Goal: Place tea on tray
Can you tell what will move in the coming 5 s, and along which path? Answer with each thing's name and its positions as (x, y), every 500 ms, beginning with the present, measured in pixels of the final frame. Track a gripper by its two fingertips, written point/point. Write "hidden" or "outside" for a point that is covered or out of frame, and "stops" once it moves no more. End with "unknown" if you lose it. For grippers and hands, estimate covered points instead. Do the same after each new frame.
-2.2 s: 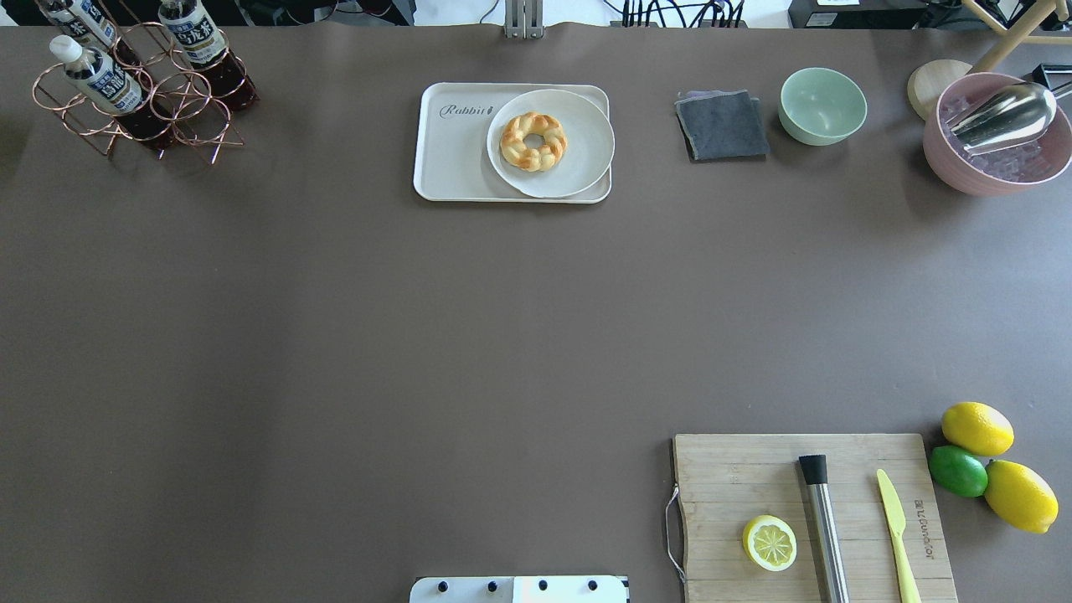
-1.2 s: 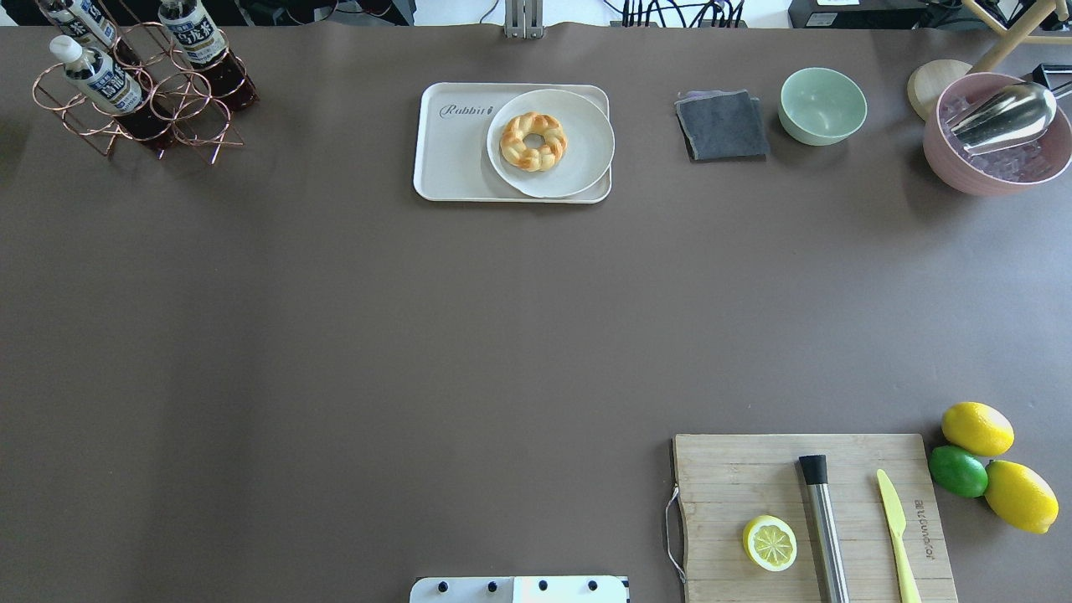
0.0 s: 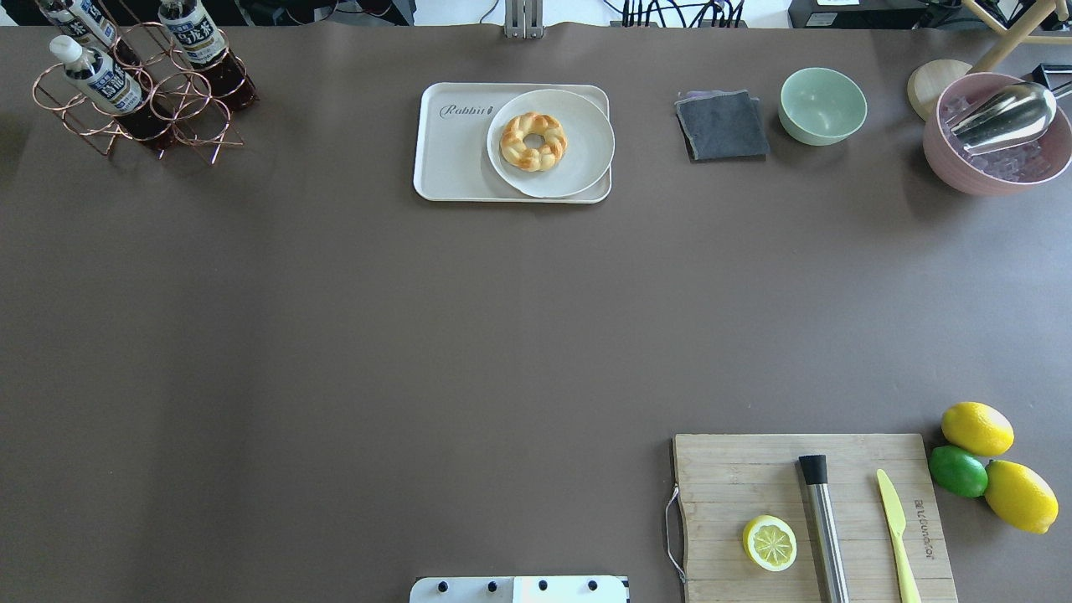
robot's left gripper: outside outside outside outside outside outside outside/(58, 75) (40, 36)/(100, 56) (43, 31)/(102, 51) (48, 38)/(98, 55) (59, 48)/(88, 57)

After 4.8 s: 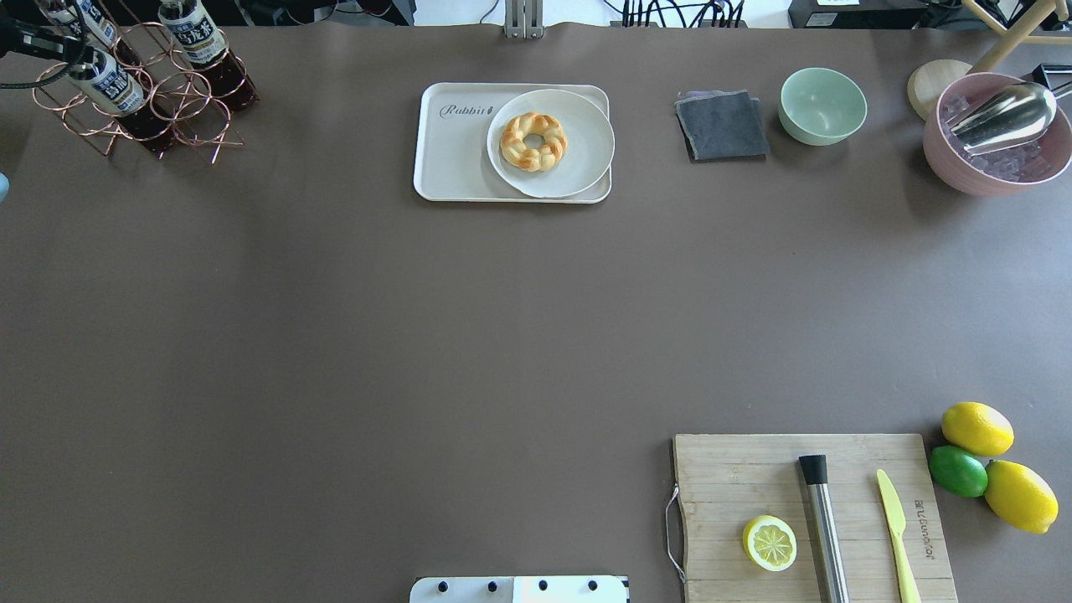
tea bottle with white cap: (121, 97) (113, 86) (86, 41) (123, 44) (244, 77) (343, 155) (439, 235) (508, 295) (505, 301) stops
robot's left gripper: (58, 47)/(90, 57) (59, 39)/(83, 47) outside outside outside/(207, 2) (404, 106)/(434, 114) (483, 218)/(512, 228) (498, 253)/(525, 263) (489, 261)/(516, 271) (472, 258)/(523, 277) (413, 213)/(484, 241)

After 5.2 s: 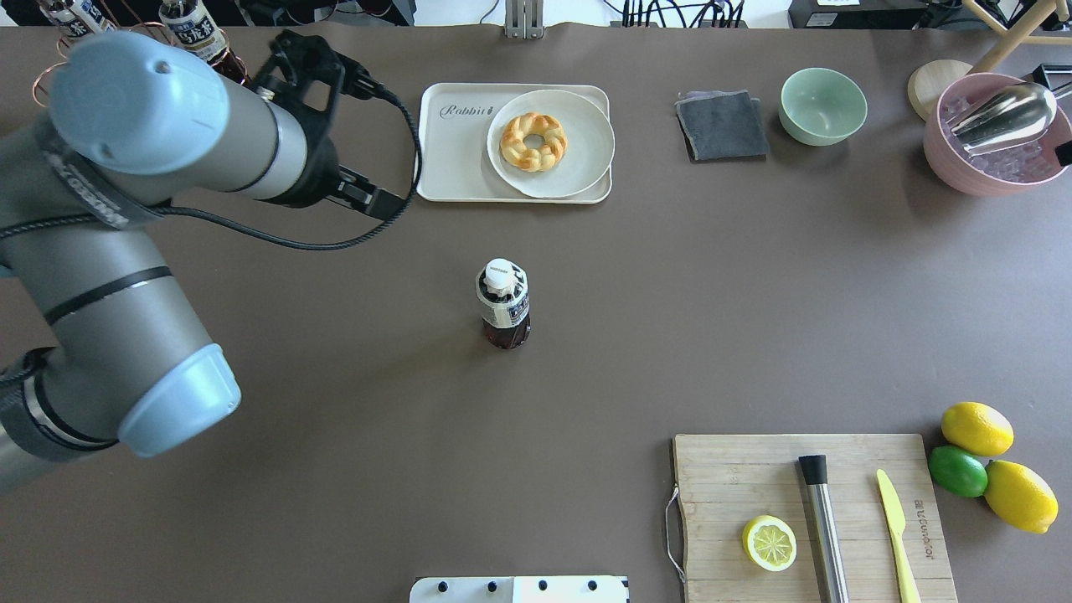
robot's left gripper: (332, 179)/(400, 213) (113, 144)/(173, 186) (19, 141)/(74, 181) (3, 144)/(59, 184) outside/(46, 194) outside/(46, 195) outside/(46, 197) outside/(19, 204) outside outside outside
robot's right gripper: (1059, 159)/outside (813, 150)/(884, 151) (569, 197)/(647, 204) (478, 230)/(557, 231) (473, 272)/(534, 270) (478, 276)/(526, 273) (480, 266)/(507, 265) (454, 185)/(480, 184) (416, 92)/(442, 93) (418, 57)/(443, 59) (431, 57)/(455, 59)

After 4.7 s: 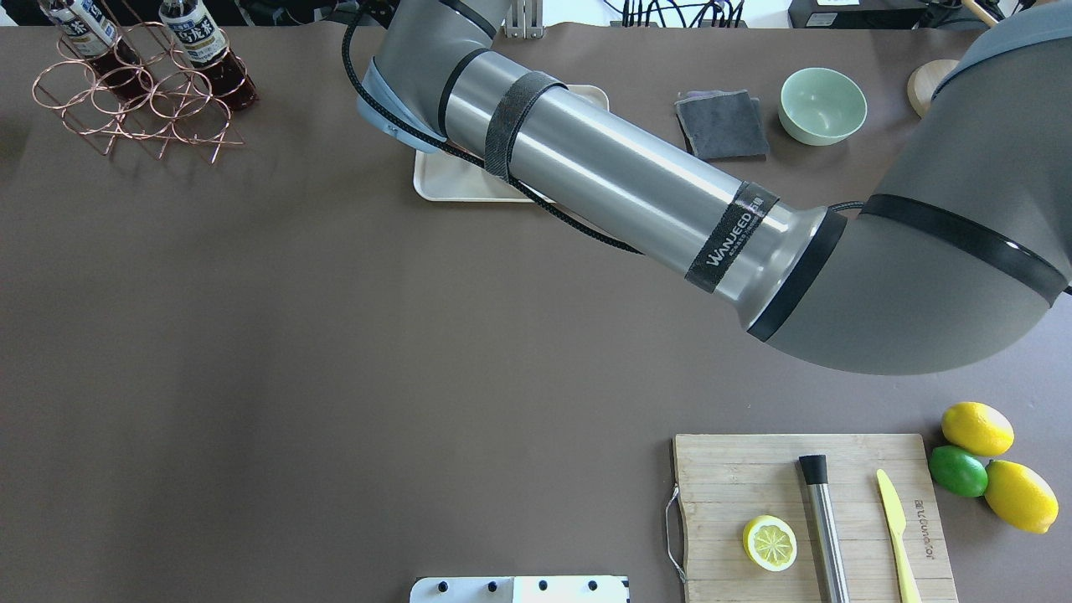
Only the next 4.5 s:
robot's right gripper: (426, 54)/(450, 56) (431, 59)/(455, 61) (414, 59)/(465, 63) outside outside outside (963, 101)/(1024, 88) outside outside outside

